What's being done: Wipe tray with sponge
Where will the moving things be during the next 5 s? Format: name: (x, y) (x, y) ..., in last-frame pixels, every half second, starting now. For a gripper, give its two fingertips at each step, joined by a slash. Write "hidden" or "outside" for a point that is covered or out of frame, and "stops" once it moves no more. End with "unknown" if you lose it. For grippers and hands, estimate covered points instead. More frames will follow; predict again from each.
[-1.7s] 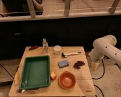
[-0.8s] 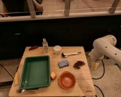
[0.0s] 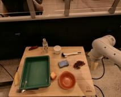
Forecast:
robot's right gripper: (92, 70)/(88, 57) (85, 70)/(81, 57) (80, 69)/(76, 57) (76, 69)/(72, 57) (74, 68)/(70, 57) (73, 68)/(68, 57) (71, 68)/(66, 57) (71, 67)/(65, 57) (70, 67)/(65, 57) (70, 67)/(64, 57) (69, 66)/(64, 58)

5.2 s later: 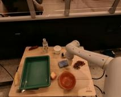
robot's right gripper: (69, 66)/(64, 58) (69, 66)/(64, 58) (68, 66)/(64, 59) (67, 62)/(65, 60) (66, 61)/(65, 59) (68, 64)/(63, 56) (67, 65)/(62, 56) (67, 65)/(62, 57) (66, 65)/(62, 58) (66, 65)/(62, 59) (65, 65)/(62, 59)

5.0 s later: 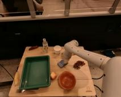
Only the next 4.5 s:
blue sponge: (63, 63) (63, 63) (63, 63) (62, 63) (62, 63) (63, 62) (64, 61) (63, 61) (62, 60) (60, 60)
robot's right gripper: (65, 65)/(62, 59) (66, 66)/(60, 57) (66, 67)/(59, 58) (65, 67)/(60, 61) (63, 65)/(62, 64) (64, 63)/(63, 63) (64, 62)/(64, 61) (64, 61)/(63, 61) (62, 61)/(62, 61) (59, 61)/(59, 61)

